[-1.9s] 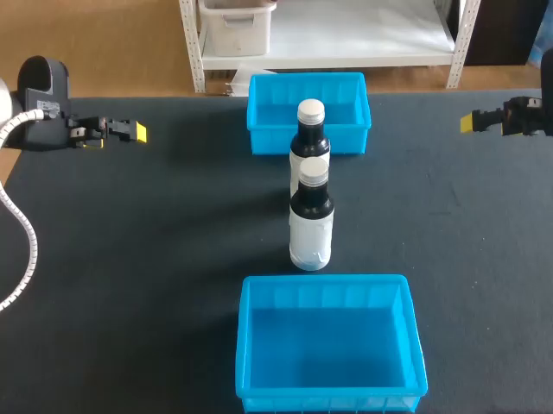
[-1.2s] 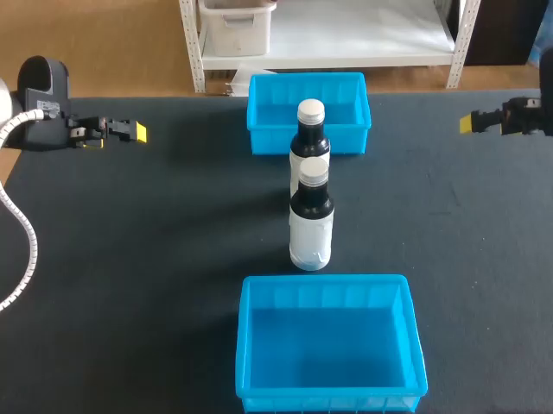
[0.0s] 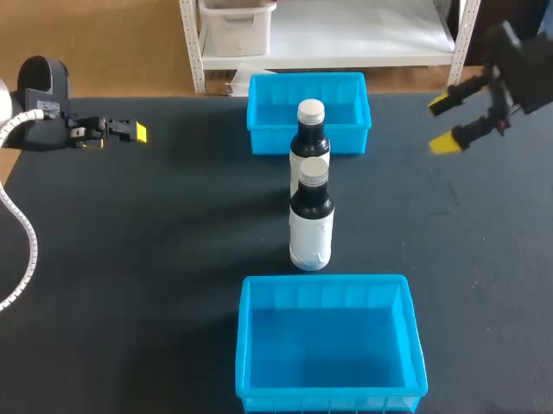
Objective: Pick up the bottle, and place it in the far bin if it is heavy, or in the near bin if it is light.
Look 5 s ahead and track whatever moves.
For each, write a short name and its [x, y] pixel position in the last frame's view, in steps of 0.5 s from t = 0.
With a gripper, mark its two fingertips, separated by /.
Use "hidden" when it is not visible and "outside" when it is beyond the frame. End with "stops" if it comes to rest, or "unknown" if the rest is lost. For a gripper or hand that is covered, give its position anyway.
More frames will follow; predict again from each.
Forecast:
dark bottle with white label and cap: [311, 216] [311, 216] [311, 216] [311, 216] [312, 215] [319, 212] [325, 210] [387, 188] [442, 170] [457, 161] [412, 182]
robot's right gripper: [433, 145]/[431, 113] [380, 175]/[373, 136] [344, 201]/[337, 159] [321, 206]/[313, 166] [309, 213]/[302, 173] [303, 206]/[301, 186] [314, 196]/[313, 177] [372, 172]/[373, 153] [440, 155]/[441, 135] [463, 144]/[458, 124] [409, 170]/[394, 146]

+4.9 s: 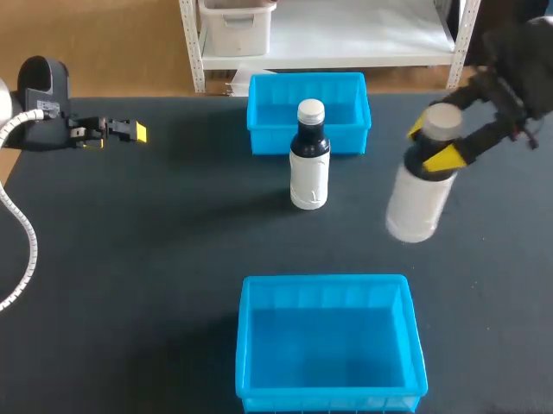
dark bottle with white label and cap: [424, 175] [365, 211] [320, 242] [301, 264] [290, 284] [284, 304] [288, 315] stops
robot's right gripper: [426, 163]/[412, 140] [352, 202]/[332, 181] [319, 234]/[295, 216] [299, 266]/[274, 248] [287, 276]/[262, 257] [285, 301]/[258, 282] [286, 312]/[260, 295] [322, 305]/[271, 269] [383, 216]/[356, 180] [364, 159]/[360, 125] [325, 147]/[323, 115]

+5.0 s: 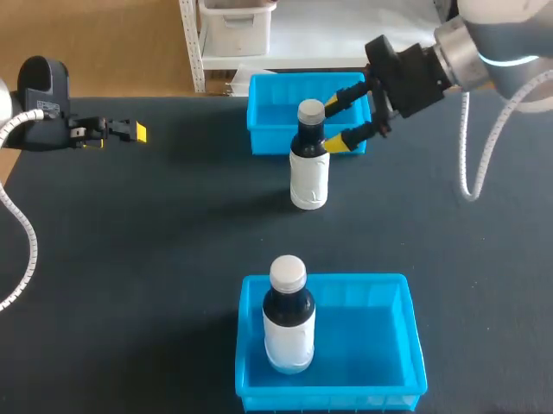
dark bottle with white label and cap: [309, 156] [309, 155] [315, 151] [365, 140] [429, 138] [439, 156] [414, 184] [392, 221] [378, 258] [367, 283] [362, 293]
robot's right gripper: [325, 147]/[323, 115] [308, 147]/[306, 115] [308, 134]/[306, 121] [358, 117]/[357, 103] [432, 119]/[431, 105] [481, 123]/[472, 103] [434, 162]/[414, 141] [401, 206]/[374, 187] [393, 241]/[364, 224] [376, 273]/[347, 258] [370, 283]/[341, 270]

